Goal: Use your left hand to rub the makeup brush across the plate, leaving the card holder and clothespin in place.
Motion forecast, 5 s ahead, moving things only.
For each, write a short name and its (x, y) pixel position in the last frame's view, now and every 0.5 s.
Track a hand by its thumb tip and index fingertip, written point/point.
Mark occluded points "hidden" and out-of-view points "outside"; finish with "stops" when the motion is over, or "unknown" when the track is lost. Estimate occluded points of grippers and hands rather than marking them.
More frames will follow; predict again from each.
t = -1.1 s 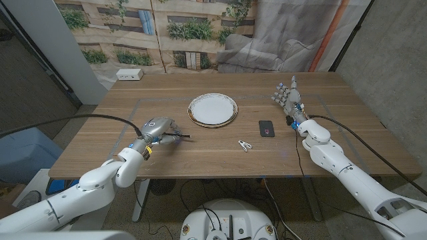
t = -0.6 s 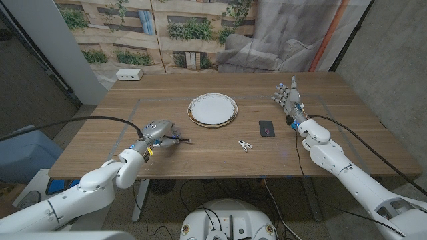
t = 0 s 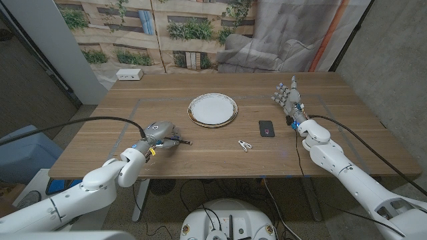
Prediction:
left robot hand: (179, 143)/(179, 137) (179, 143)/(182, 136) (180, 144)/(183, 134) (181, 144)/(185, 132) (183, 136)/(184, 124) (185, 126)/(184, 114) (186, 116)/(183, 105) (185, 109)/(181, 99) (184, 102)/(179, 93) (179, 101)/(177, 93) (174, 100)/(175, 92)

